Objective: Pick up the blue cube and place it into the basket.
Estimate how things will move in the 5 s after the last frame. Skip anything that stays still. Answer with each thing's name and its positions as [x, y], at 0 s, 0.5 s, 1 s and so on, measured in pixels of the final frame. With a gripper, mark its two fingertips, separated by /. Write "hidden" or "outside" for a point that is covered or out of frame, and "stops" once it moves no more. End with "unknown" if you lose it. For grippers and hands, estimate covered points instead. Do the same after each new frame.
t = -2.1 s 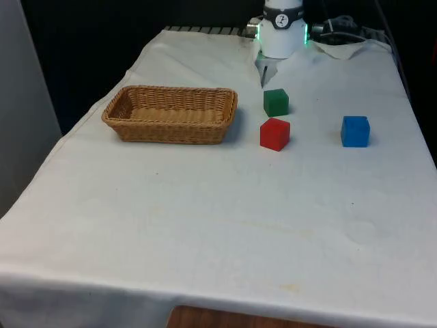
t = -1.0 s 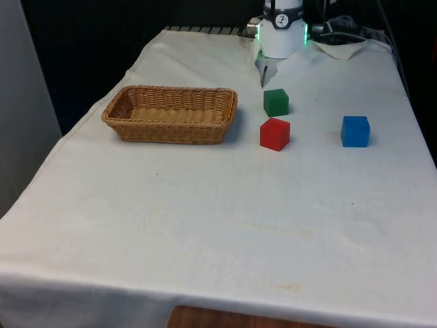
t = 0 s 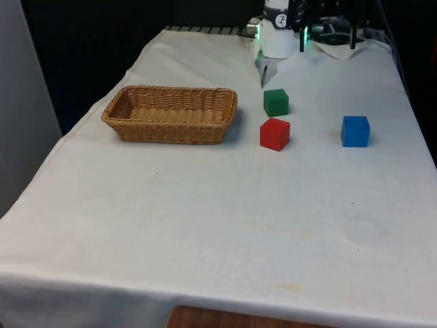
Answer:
black two-finger gripper: [302, 51]/[352, 49] [312, 69]/[361, 66] [322, 86]/[370, 84] [331, 101]/[379, 99] [338, 108]/[386, 106] [345, 115]/[393, 113] [340, 122]/[386, 120] [338, 124]/[383, 122] [332, 126]/[376, 126] [333, 129]/[371, 130] [336, 133]/[366, 134]

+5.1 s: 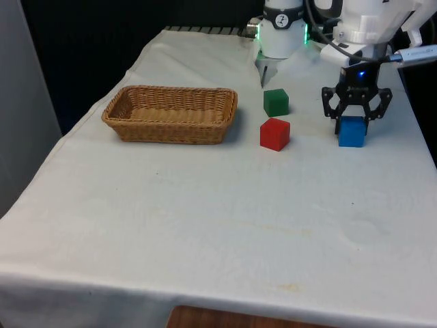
blue cube: [352, 131] [350, 127] [348, 115] [346, 100] [340, 87] [326, 74] [305, 61] [285, 50] [262, 44] [238, 43] [214, 43]
black two-finger gripper: [337, 134]/[365, 135] [335, 129]/[363, 131] [333, 117]/[362, 119] [331, 102]/[360, 104] [324, 89]/[354, 91] [310, 76]/[340, 79] [290, 63]/[320, 66] [270, 51]/[299, 55] [248, 45]/[276, 49] [225, 45]/[252, 49] [202, 44]/[229, 49]

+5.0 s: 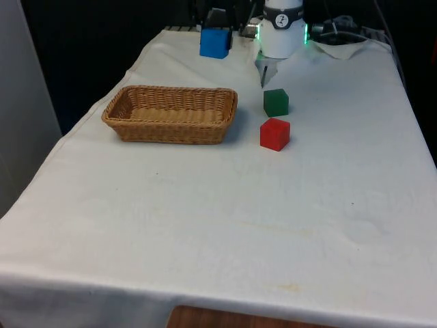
blue cube: [214, 43] [199, 43] [189, 44] [176, 51] [168, 61] [170, 72] [172, 86] [176, 99] [178, 107] [182, 111] [182, 111]
black two-finger gripper: [202, 44]/[229, 49] [187, 44]/[214, 48] [176, 45]/[203, 48] [164, 51]/[190, 54] [157, 61]/[182, 64] [159, 73]/[184, 75] [161, 86]/[186, 88] [165, 99]/[189, 100] [167, 105]/[192, 106] [160, 102]/[197, 104] [159, 90]/[198, 91]

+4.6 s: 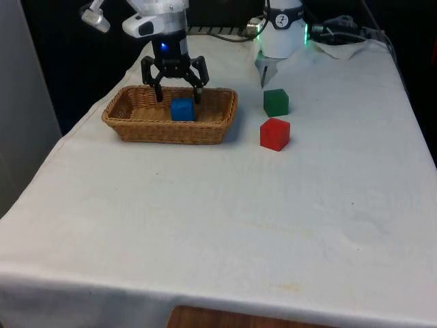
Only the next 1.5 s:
black two-finger gripper: [160, 101]/[198, 103] [159, 87]/[198, 87] [160, 71]/[201, 71] [161, 59]/[203, 58]

